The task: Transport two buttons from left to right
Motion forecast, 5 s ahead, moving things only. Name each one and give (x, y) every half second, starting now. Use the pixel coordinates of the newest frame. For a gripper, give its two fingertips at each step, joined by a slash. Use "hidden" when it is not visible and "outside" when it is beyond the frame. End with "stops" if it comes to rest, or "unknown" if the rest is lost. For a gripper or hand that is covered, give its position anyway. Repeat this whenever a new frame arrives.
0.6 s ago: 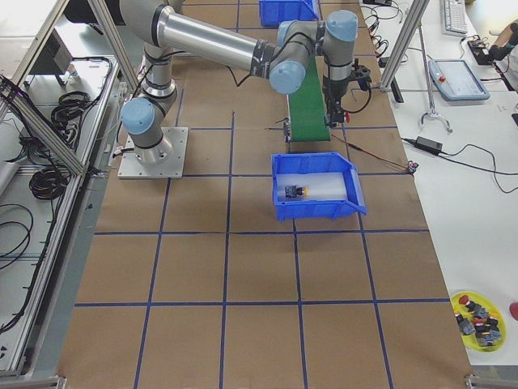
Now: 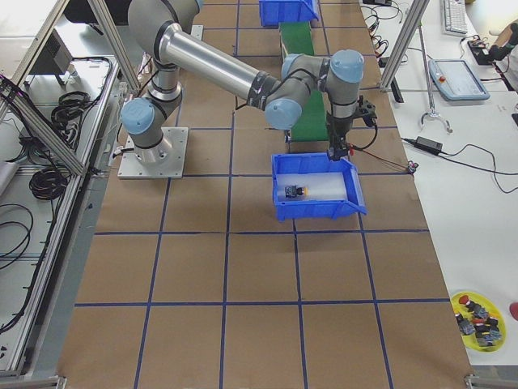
red-capped push button: (340, 152) (334, 170) (329, 183) stops
robot's right gripper: (335, 163)/(338, 172) (327, 176)/(330, 185) (323, 181)/(326, 190) (322, 181)/(325, 193) (325, 173)/(330, 192) (335, 148)/(340, 168) (325, 99)/(331, 118) (301, 56)/(303, 72) (277, 48)/(277, 64) (269, 47)/(269, 62) (269, 46)/(269, 62)

